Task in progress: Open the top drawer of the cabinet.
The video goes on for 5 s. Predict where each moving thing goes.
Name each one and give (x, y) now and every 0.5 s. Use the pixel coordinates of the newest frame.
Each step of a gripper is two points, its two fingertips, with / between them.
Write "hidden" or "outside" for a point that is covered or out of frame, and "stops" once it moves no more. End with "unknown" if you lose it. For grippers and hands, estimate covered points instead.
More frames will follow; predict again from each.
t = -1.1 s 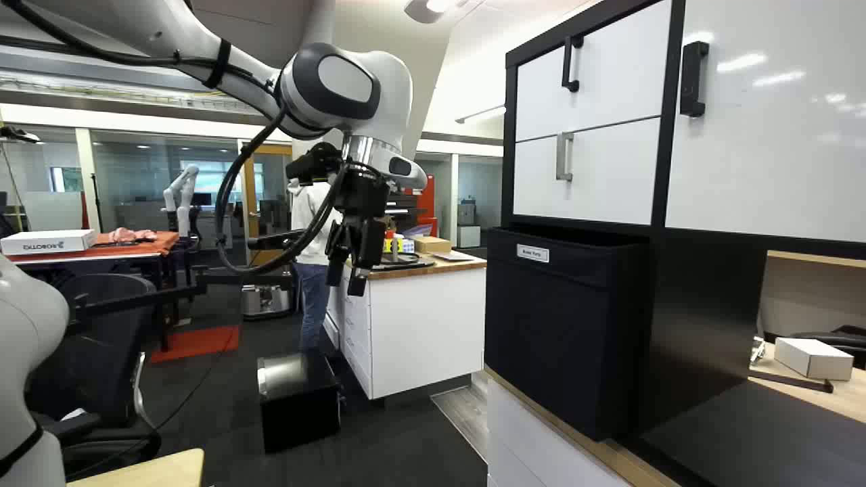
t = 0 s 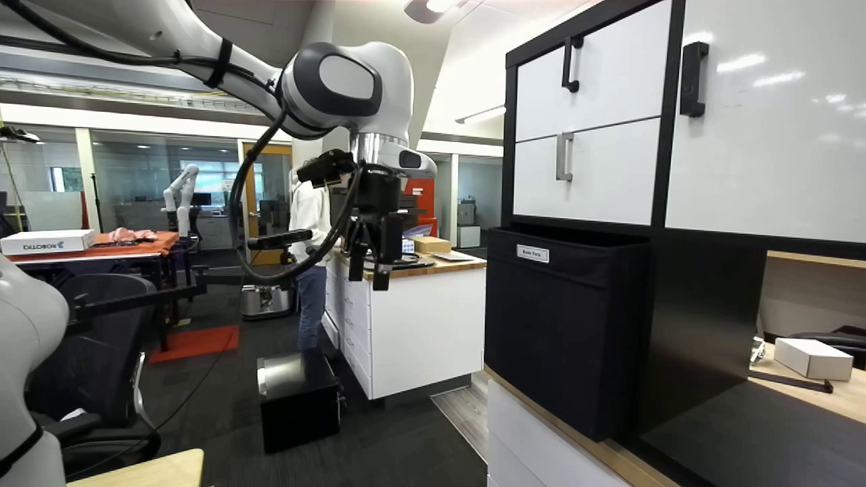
black robot gripper: (356, 280)/(380, 289) (390, 269)/(420, 274) (432, 244)/(462, 246) (451, 232)/(485, 232) (468, 222)/(504, 220) (478, 207)/(515, 201) (493, 180)/(529, 172) (516, 162)/(551, 156) (533, 159)/(567, 154) (548, 161)/(569, 158) (555, 162)/(562, 159)

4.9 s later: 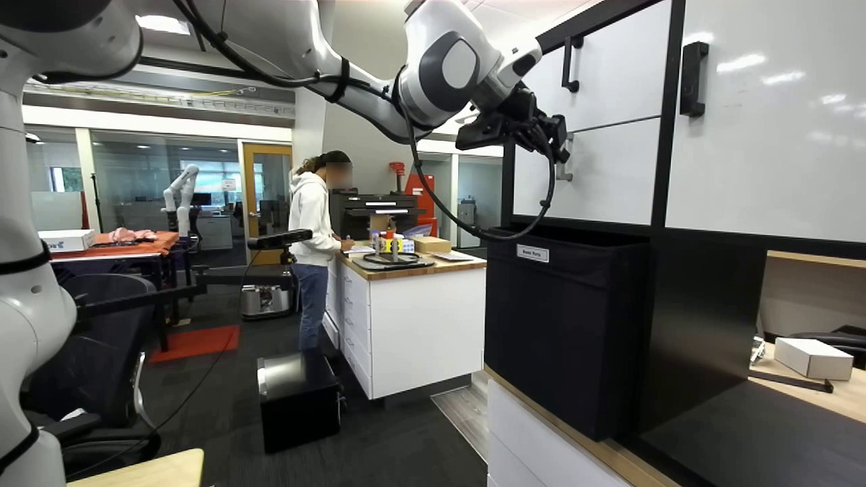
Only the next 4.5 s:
white drawer with silver handle: (585, 173) (580, 173) (576, 172) (570, 172) (558, 170) (546, 169) (541, 169) stops
black robot gripper: (558, 162)/(564, 160) (550, 161)/(557, 159) (542, 160)/(549, 158) (530, 159)/(537, 156) (501, 158)/(507, 154) (478, 157)/(485, 153) (468, 156)/(475, 152) (459, 182)/(474, 178) (434, 188)/(459, 185) (417, 185)/(447, 184)

